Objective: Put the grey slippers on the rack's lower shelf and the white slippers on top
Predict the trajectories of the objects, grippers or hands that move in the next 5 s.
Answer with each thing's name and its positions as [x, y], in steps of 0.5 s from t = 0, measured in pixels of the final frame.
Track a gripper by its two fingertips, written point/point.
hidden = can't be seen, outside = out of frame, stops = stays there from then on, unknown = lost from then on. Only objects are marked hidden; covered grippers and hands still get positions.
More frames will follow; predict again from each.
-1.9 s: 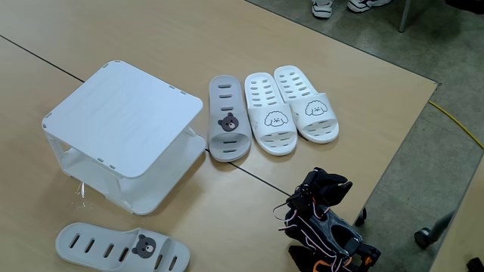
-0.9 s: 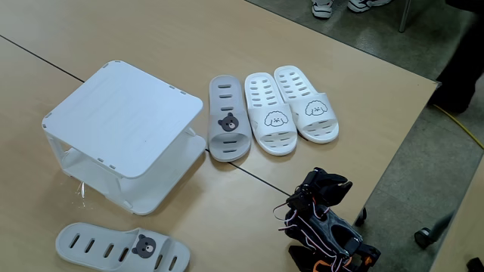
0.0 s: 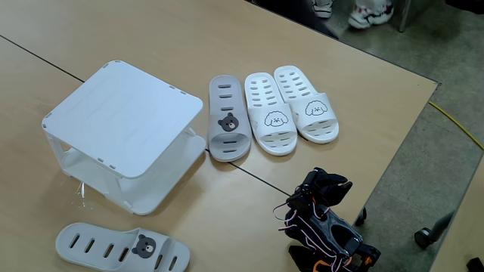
grey bear slipper: [123, 249] [123, 249] [123, 249] [123, 249] [123, 249] [123, 249] [127, 248] [147, 239] [167, 230] [190, 193] [140, 178]
gripper: [350, 179]/[350, 179] [350, 179]/[350, 179] [258, 128]/[258, 128] [203, 193]/[203, 193] [188, 254]/[189, 256] [163, 239]/[166, 246] [148, 247]/[152, 256] [125, 240]/[125, 240] [174, 215]/[174, 216] [197, 176]/[197, 176] [148, 166]/[148, 166]

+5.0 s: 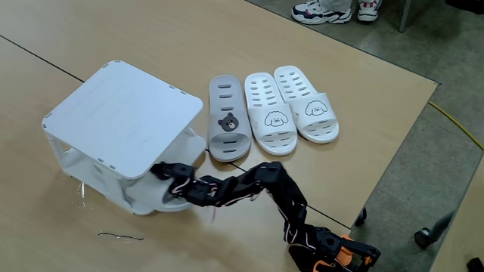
grey bear slipper: [140, 178] [127, 175] [117, 172] stops
grey bear slipper: [229, 119] [229, 119] [229, 119] [229, 119] [229, 119] [229, 119] [228, 117] [231, 105] [248, 109] [241, 138] [214, 168]
gripper: [148, 166]/[148, 166] [119, 154]/[119, 154] [122, 167]/[124, 178] [149, 169]/[153, 181] [204, 176]/[204, 176] [238, 127]/[236, 135] [229, 117]/[226, 126] [227, 102]/[227, 102] [253, 85]/[253, 85] [242, 131]/[242, 132] [217, 155]/[217, 156]

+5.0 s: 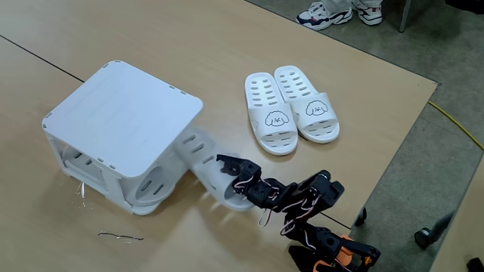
grey bear slipper: [214, 168] [185, 159] [154, 141] [150, 139] [157, 141] stops
white puppy slipper: [271, 114] [271, 114] [271, 114] [271, 114] [271, 114] [271, 114] [271, 114] [270, 113] [260, 105] [240, 86] [220, 67]
gripper: [217, 155]/[217, 156] [191, 144]/[191, 144] [160, 127]/[160, 128] [154, 127]/[154, 138] [186, 138]/[187, 151] [231, 142]/[231, 142] [285, 136]/[284, 137] [283, 118]/[279, 126] [271, 99]/[268, 106] [271, 67]/[271, 68] [252, 44]/[252, 45]

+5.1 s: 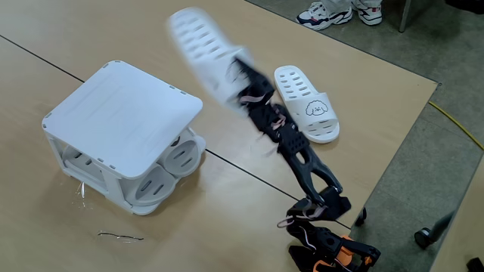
white puppy slipper: [216, 63] [132, 138] [100, 135] [108, 126] stops
white puppy slipper: [307, 104] [307, 104] [307, 104] [307, 104] [307, 104] [307, 104] [307, 104] [307, 104] [306, 104] [305, 92] [305, 62]
gripper: [233, 57]/[233, 58] [147, 125]/[147, 125] [116, 113]/[116, 114] [119, 109]/[119, 125] [147, 116]/[148, 132] [212, 125]/[212, 125] [272, 140]/[272, 140] [323, 120]/[320, 124] [324, 106]/[319, 115] [312, 96]/[307, 104] [319, 68]/[319, 69]

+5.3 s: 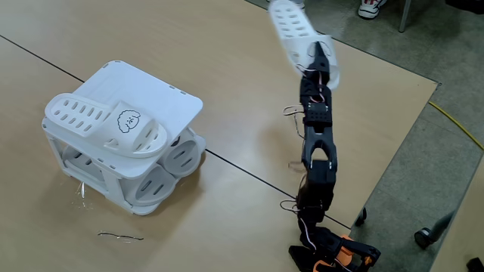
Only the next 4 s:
white puppy slipper: [107, 125] [107, 125] [107, 125] [104, 128] [98, 136] stops
white puppy slipper: [305, 45] [244, 61] [183, 78] [138, 95] [133, 99] [138, 101] [140, 102] stops
gripper: [315, 42]/[315, 43] [224, 59]/[224, 60] [182, 59]/[182, 59] [156, 83]/[156, 83] [155, 84]/[155, 85] [162, 85]/[162, 96] [186, 84]/[186, 95] [229, 69]/[229, 69] [291, 130]/[291, 130]

